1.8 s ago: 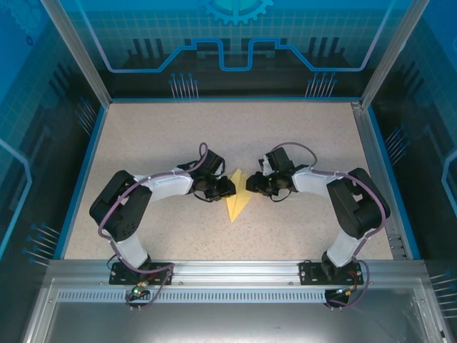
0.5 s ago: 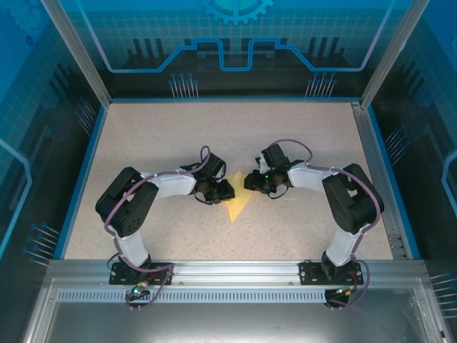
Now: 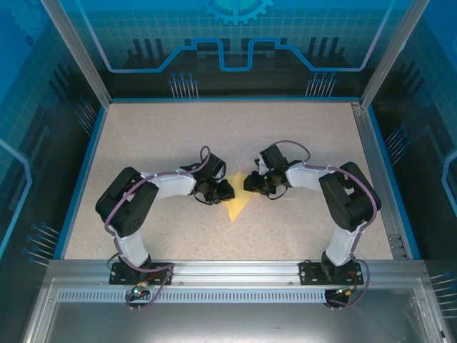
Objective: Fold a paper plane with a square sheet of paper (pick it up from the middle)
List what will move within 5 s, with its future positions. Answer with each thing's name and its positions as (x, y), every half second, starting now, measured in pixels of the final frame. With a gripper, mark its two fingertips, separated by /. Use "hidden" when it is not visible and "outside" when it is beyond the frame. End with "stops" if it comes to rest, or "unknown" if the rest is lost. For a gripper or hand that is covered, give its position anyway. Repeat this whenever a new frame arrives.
yellow folded paper: (237, 194) (237, 194) (237, 194) (236, 193) (235, 193) (234, 193) (233, 192) (237, 184) (251, 182) (246, 198) (228, 203)
robot's left gripper: (228, 199)/(232, 198) (229, 199)/(232, 198) (229, 199)/(232, 198) (229, 199)/(232, 198) (228, 200)/(232, 198) (228, 199)/(231, 198) (227, 199)/(230, 198) (222, 196)/(225, 195) (207, 188)/(211, 186) (186, 192)/(192, 189) (185, 196)/(193, 192)
robot's right gripper: (245, 189)/(251, 191) (244, 188)/(250, 189) (246, 189)/(252, 191) (239, 190)/(244, 191) (238, 192)/(244, 194) (237, 190)/(242, 192) (233, 189)/(237, 190) (234, 186)/(235, 187) (255, 170)/(256, 170) (239, 194)/(242, 192) (214, 195)/(228, 191)

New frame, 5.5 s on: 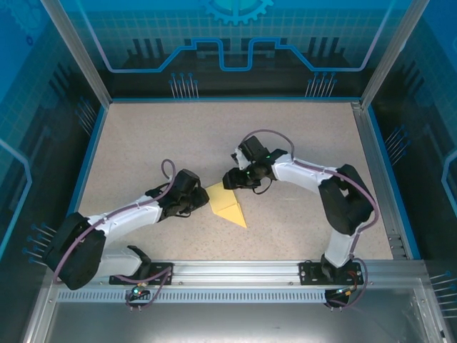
yellow folded paper: (226, 203) (226, 203) (226, 203) (230, 204) (237, 204) (242, 205) stops
robot's left gripper: (196, 202)/(204, 197) (200, 202)/(209, 198) (203, 201)/(211, 196) (203, 200)/(212, 196) (203, 200)/(212, 196) (204, 200)/(212, 196) (208, 200)/(216, 196) (213, 200)/(222, 197) (220, 201)/(229, 197) (223, 204)/(232, 200) (227, 206)/(235, 202)
robot's right gripper: (226, 186)/(237, 186) (229, 186)/(232, 186) (239, 188)/(242, 189) (223, 183)/(230, 185) (237, 187)/(237, 187) (250, 189)/(252, 190) (254, 188)/(258, 189) (245, 209)/(245, 209) (250, 209)/(251, 209) stops

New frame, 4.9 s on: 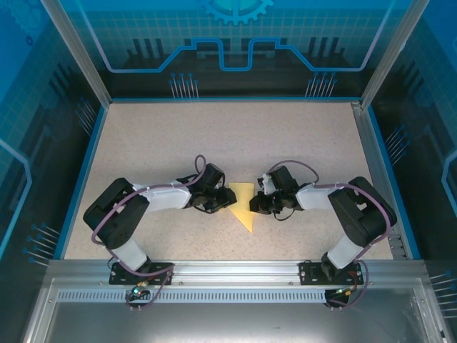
yellow folded paper: (242, 203) (243, 202) (244, 201) (243, 196) stops
robot's left gripper: (225, 206)/(234, 202) (231, 203)/(238, 200) (239, 199)/(240, 198) (236, 194)/(236, 194) (234, 194)/(234, 194) (234, 194)/(234, 194) (234, 194)/(234, 194) (234, 194)/(234, 194) (231, 195)/(236, 193) (218, 188)/(232, 181) (225, 194)/(235, 189)
robot's right gripper: (250, 209)/(250, 209) (250, 209)/(250, 209) (249, 209)/(250, 209) (248, 201)/(255, 201) (237, 221)/(249, 212) (237, 216)/(245, 210) (237, 214)/(245, 208) (239, 213)/(243, 210) (242, 211)/(242, 211) stops

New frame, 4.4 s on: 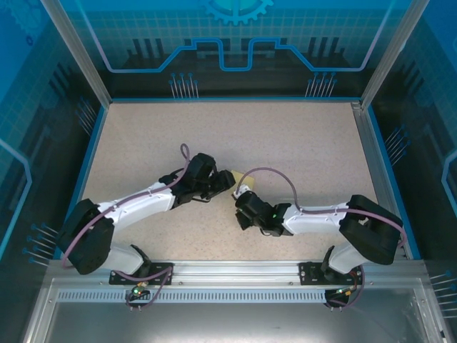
robot's left gripper: (220, 188)/(232, 182) (221, 196)/(233, 190) (234, 191)/(235, 190) (235, 191)/(236, 191) (233, 192)/(238, 189) (221, 184)/(232, 177) (232, 187)/(239, 184) (239, 192)/(246, 189) (242, 190)/(248, 187) stops
robot's right gripper: (241, 209)/(241, 209) (240, 213)/(240, 213) (242, 213)/(246, 209) (240, 210)/(244, 207) (244, 208)/(244, 208) (248, 205)/(248, 205) (245, 205)/(245, 205) (246, 206)/(246, 206) (246, 207)/(249, 207) (247, 209)/(252, 208) (247, 213)/(253, 211)

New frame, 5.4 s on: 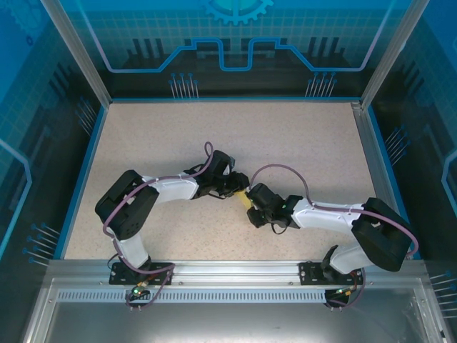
robot's left gripper: (243, 189)/(249, 186) (242, 189)/(248, 186) (242, 189)/(248, 186) (243, 189)/(249, 186) (242, 189)/(248, 186) (237, 189)/(248, 184) (224, 191)/(238, 183) (226, 196)/(240, 187) (235, 192)/(244, 186) (236, 192)/(241, 189) (238, 191)/(241, 189)

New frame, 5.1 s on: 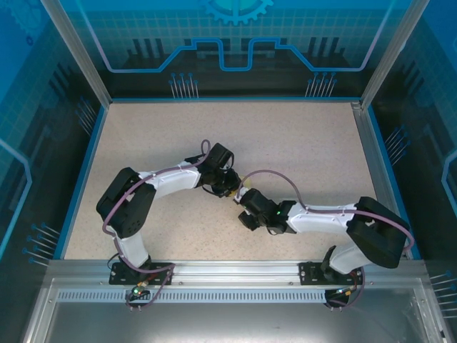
robot's left gripper: (238, 191)/(241, 189) (238, 191)/(241, 190) (238, 191)/(240, 190) (233, 190)/(239, 186) (222, 185)/(235, 177) (232, 188)/(239, 183) stops

